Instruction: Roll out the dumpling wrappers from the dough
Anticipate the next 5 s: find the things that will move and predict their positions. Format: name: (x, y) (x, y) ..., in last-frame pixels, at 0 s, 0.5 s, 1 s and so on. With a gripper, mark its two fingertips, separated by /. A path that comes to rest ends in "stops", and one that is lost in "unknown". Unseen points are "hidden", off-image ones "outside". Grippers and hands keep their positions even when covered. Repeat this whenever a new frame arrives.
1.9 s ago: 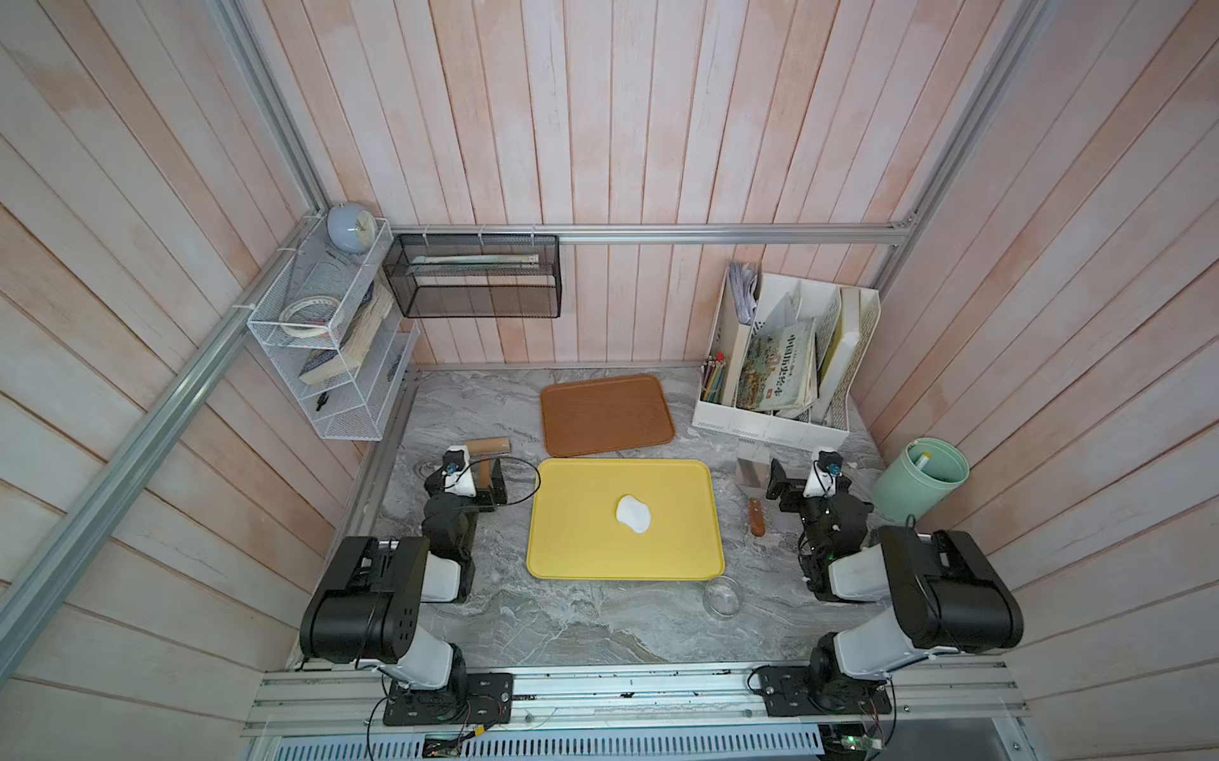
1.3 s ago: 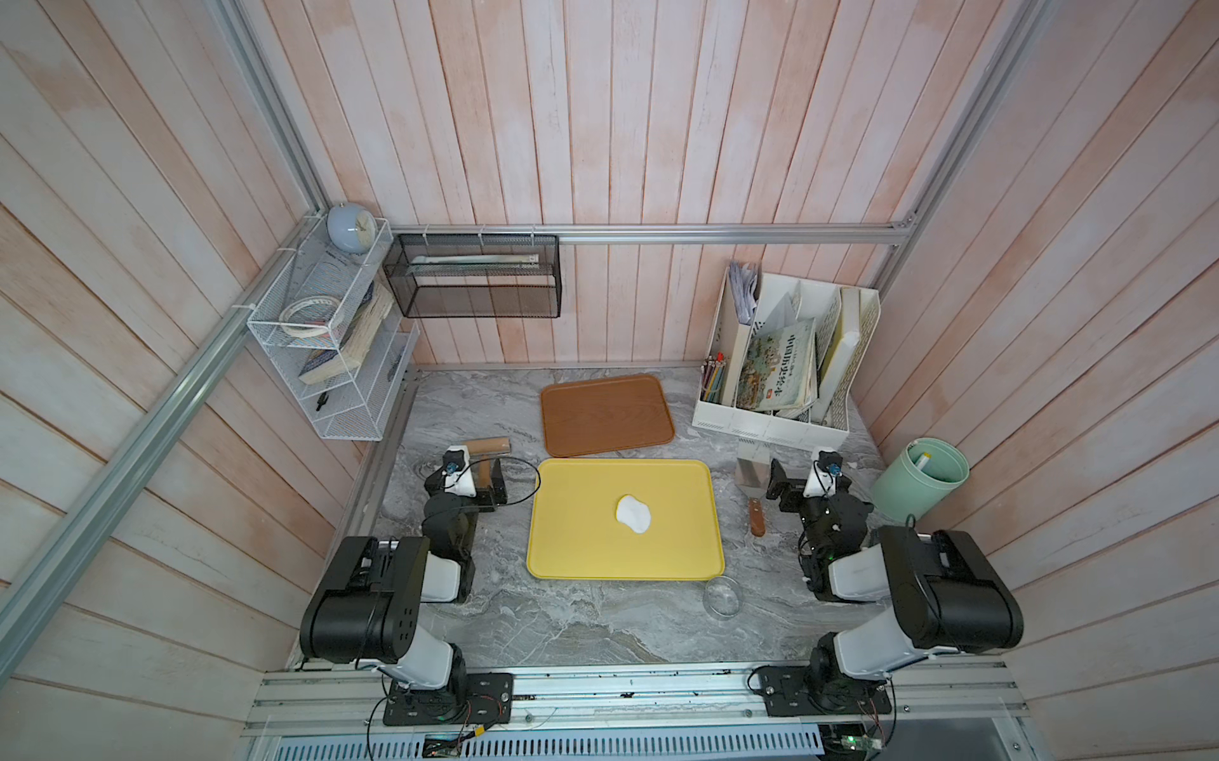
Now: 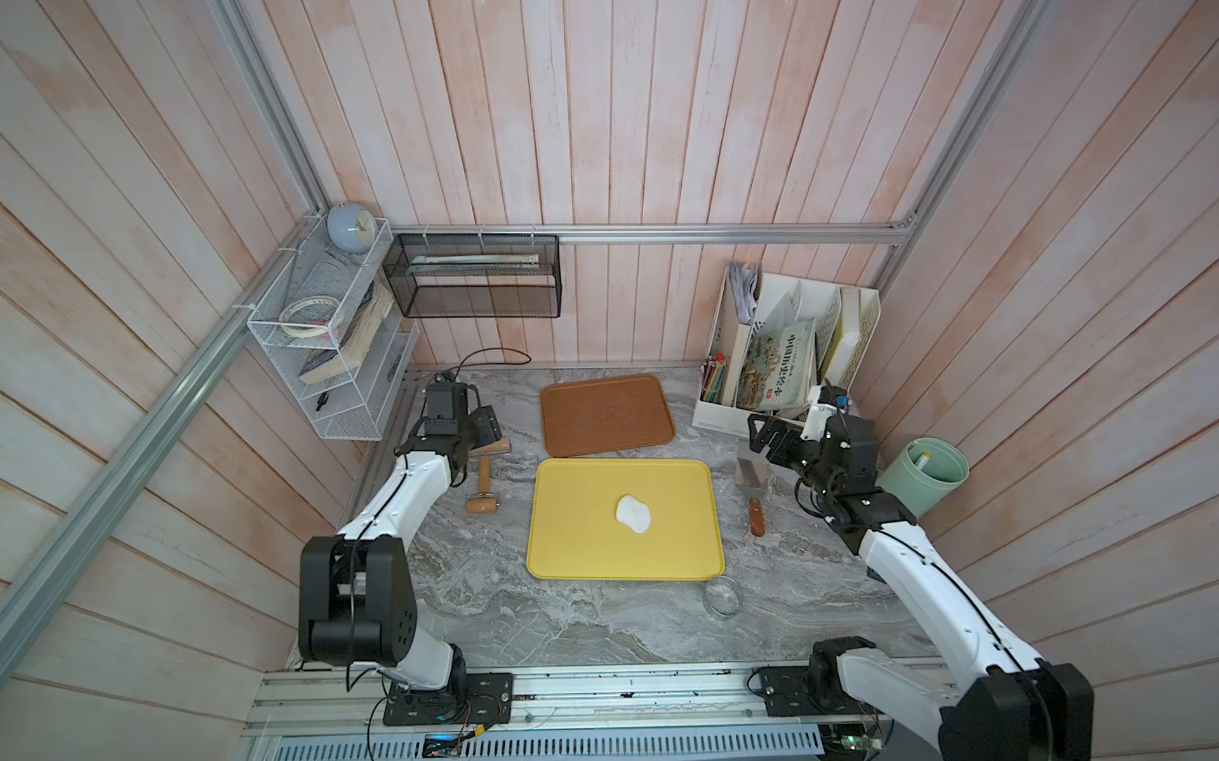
wooden dough roller: (484, 472) (484, 472) (485, 470) (497, 465) (527, 456) (556, 448) (583, 452) (606, 474) (630, 496) (628, 510) (621, 515)
robot's left gripper: (458, 428)/(491, 417) (470, 462)/(490, 456) (476, 473)/(492, 470) (482, 472)/(492, 467) (537, 451)/(541, 443) (579, 452)/(583, 443) (582, 453)/(585, 445) (561, 445)/(585, 445) (613, 484)/(620, 518) (635, 498)/(637, 528) (630, 511)/(631, 523)
robot's right gripper: (755, 416)/(795, 430) (722, 427)/(766, 434) (721, 427)/(764, 435) (704, 431)/(743, 436) (609, 471)/(636, 462) (577, 473)/(600, 462) (586, 467)/(596, 463) (643, 454)/(652, 452) (655, 507)/(662, 504) (650, 524)/(657, 520) (640, 521)/(650, 519)

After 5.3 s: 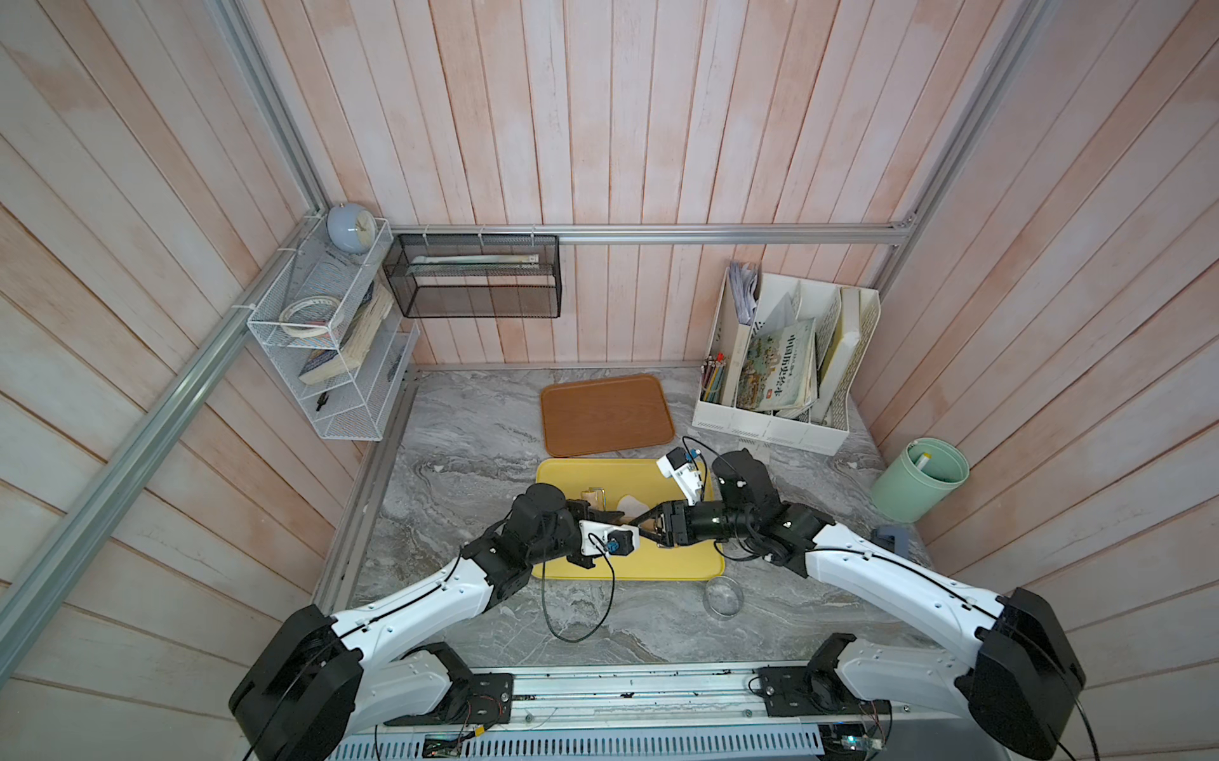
wooden dough roller: (617, 517) (613, 520) (611, 521) (633, 496) (648, 484) (657, 497) (653, 500) stops
robot's left gripper: (624, 515)/(625, 527) (620, 519)/(621, 530) (617, 524)/(618, 535) (611, 490)/(623, 542) (535, 460)/(570, 465) (525, 514)/(536, 512) (533, 523)/(542, 521) (536, 526)/(543, 525) (533, 525)/(540, 524) stops
robot's right gripper: (630, 526)/(643, 524) (628, 531)/(643, 528) (627, 536)/(639, 534) (649, 511)/(656, 511) (666, 480)/(674, 483) (671, 494)/(680, 497) (665, 498)/(674, 503) (668, 499)/(677, 505) (667, 500)/(676, 506) (652, 500)/(661, 506) (669, 501)/(678, 508)

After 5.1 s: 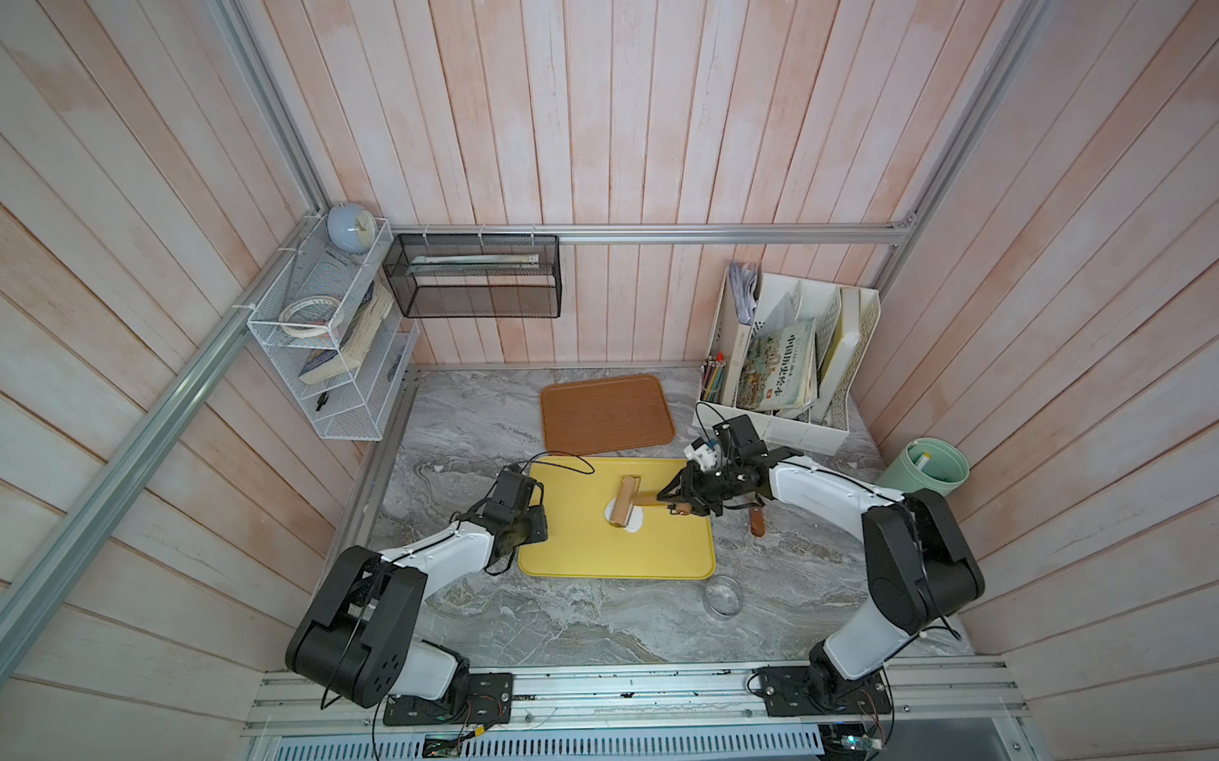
wooden dough roller: (644, 500) (661, 500) (659, 500) (652, 499) (649, 498) (648, 495) (647, 492) (649, 490) (666, 497) (682, 507) (676, 504)
robot's right gripper: (661, 500)/(669, 507) (679, 498)/(687, 505) (677, 497)/(685, 505) (681, 498)/(690, 506) (663, 497)/(672, 504) (662, 496)/(669, 503) (651, 496)/(659, 503) (660, 465)/(666, 473) (682, 499)/(691, 506) (707, 507)/(715, 515) (684, 472)/(691, 480)

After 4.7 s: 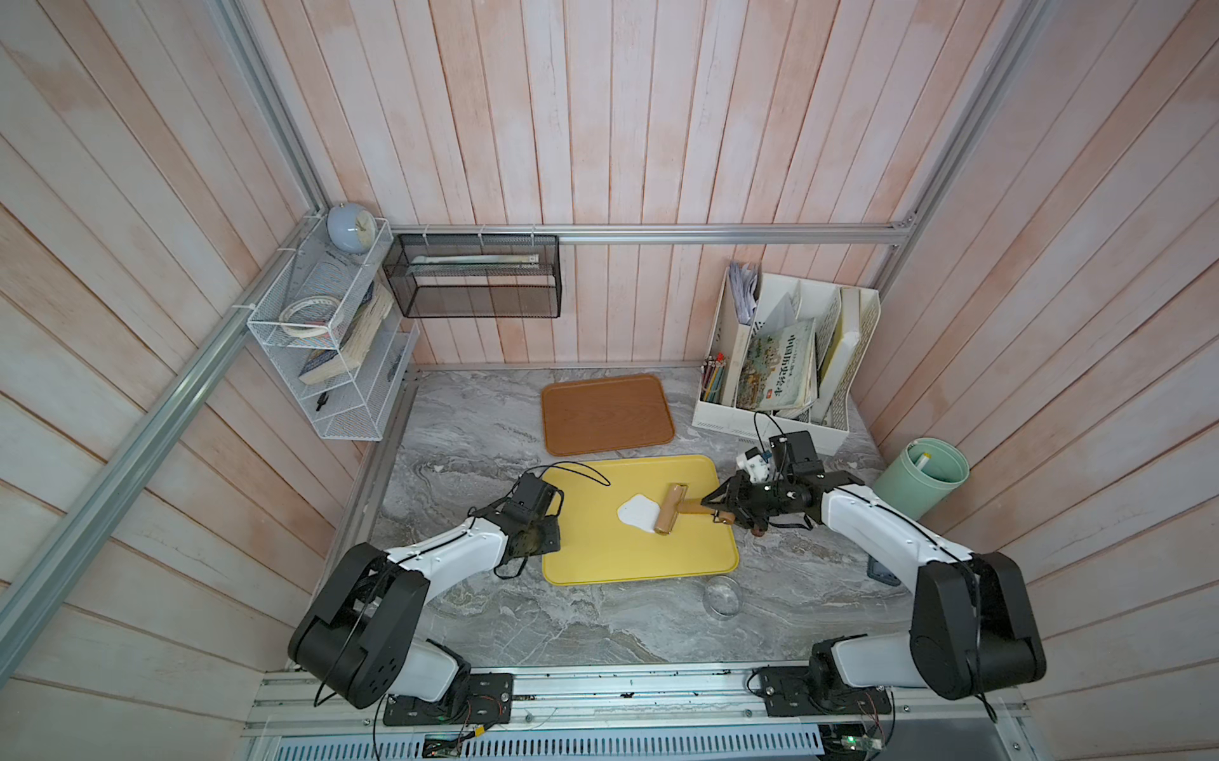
robot's right gripper: (704, 503)/(711, 511) (682, 493)/(689, 501) (711, 507)/(718, 516) (695, 469)/(704, 476) (679, 511)/(688, 517) (715, 513)/(724, 521) (702, 480)/(709, 491) (691, 508)/(697, 520) (686, 504)/(690, 516) (677, 498)/(682, 510) (693, 499)/(699, 511)

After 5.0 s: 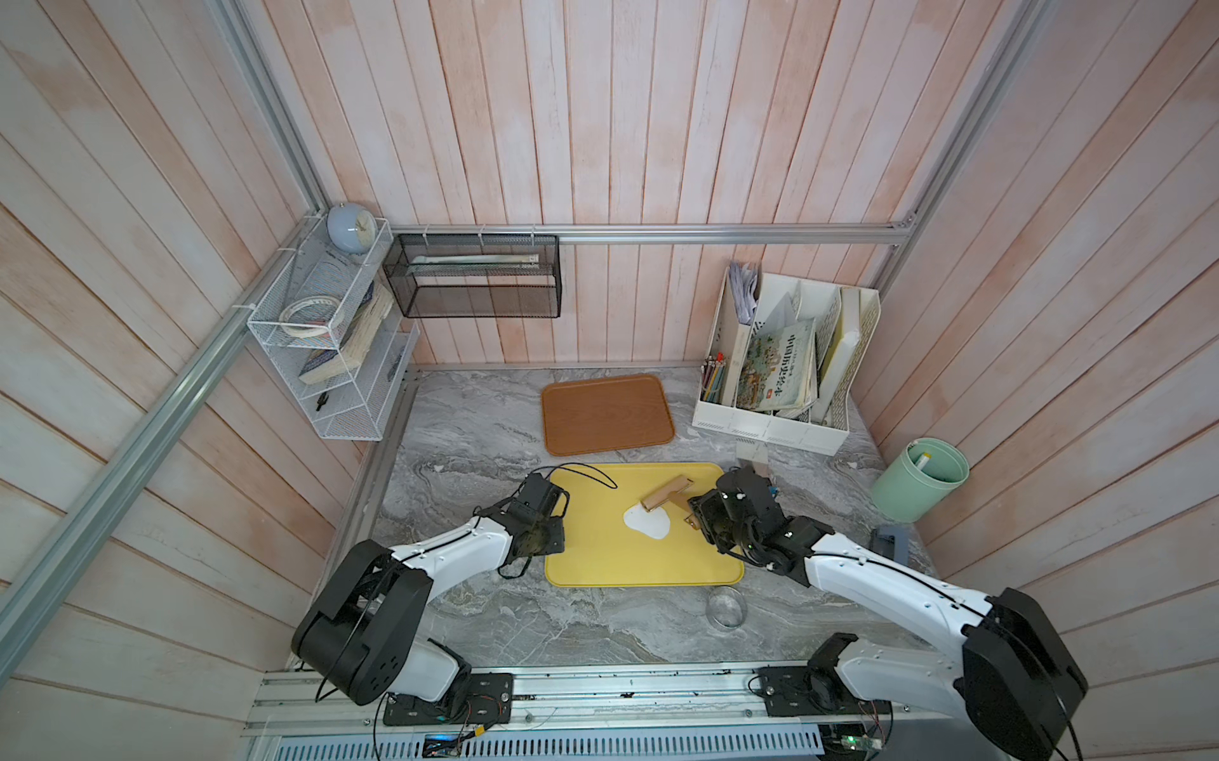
robot's right gripper: (691, 500)/(696, 512) (693, 515)/(699, 527) (674, 500)/(680, 511) (682, 461)/(689, 472) (693, 515)/(702, 526) (694, 513)/(702, 524) (701, 509)/(709, 520) (693, 486)/(701, 497) (679, 503)/(686, 514) (691, 507)/(699, 518) (686, 498)/(694, 509)

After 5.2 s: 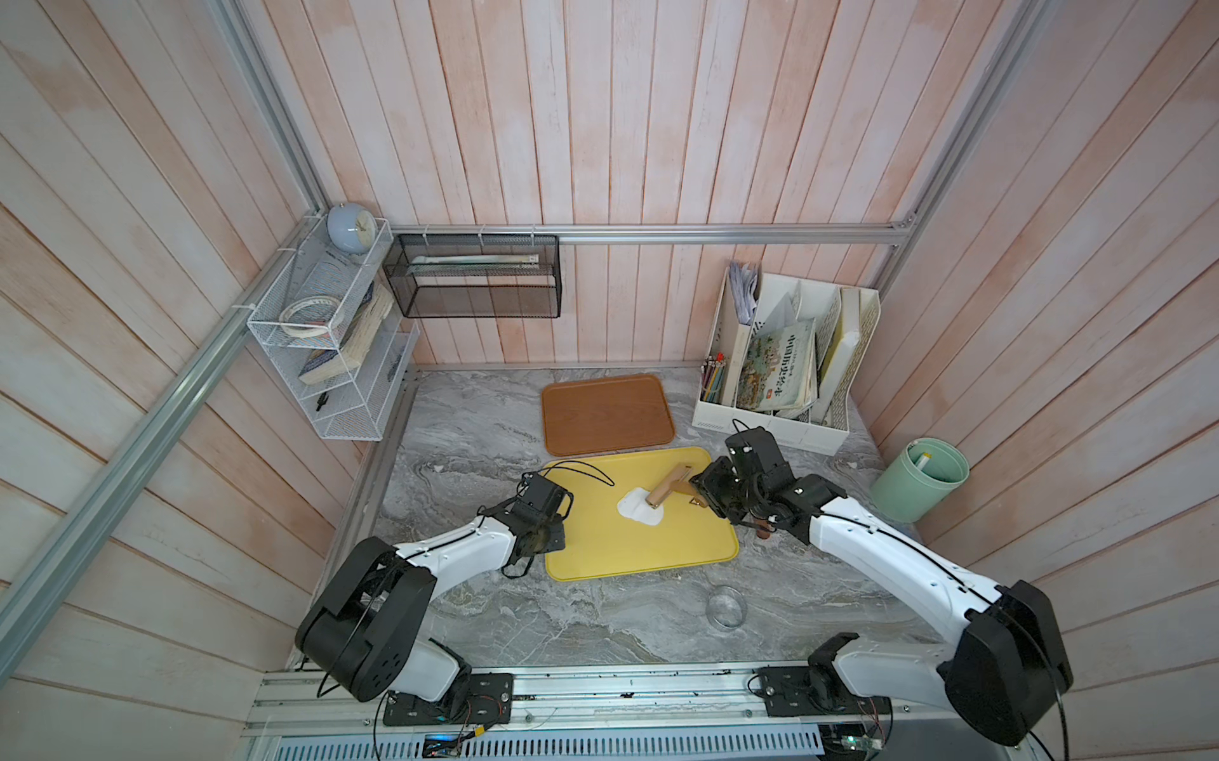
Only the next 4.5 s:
wooden dough roller: (680, 489) (663, 490) (661, 492) (659, 465) (658, 446) (649, 475) (652, 484) (655, 491) (660, 489) (666, 487)
robot's right gripper: (692, 481)/(700, 492) (674, 489)/(682, 499) (680, 496)/(688, 506) (687, 492)/(695, 502) (667, 410)/(676, 412) (651, 473)/(659, 473) (664, 477)/(673, 479) (673, 477)/(681, 481) (678, 475)/(687, 479) (683, 473)/(693, 477)

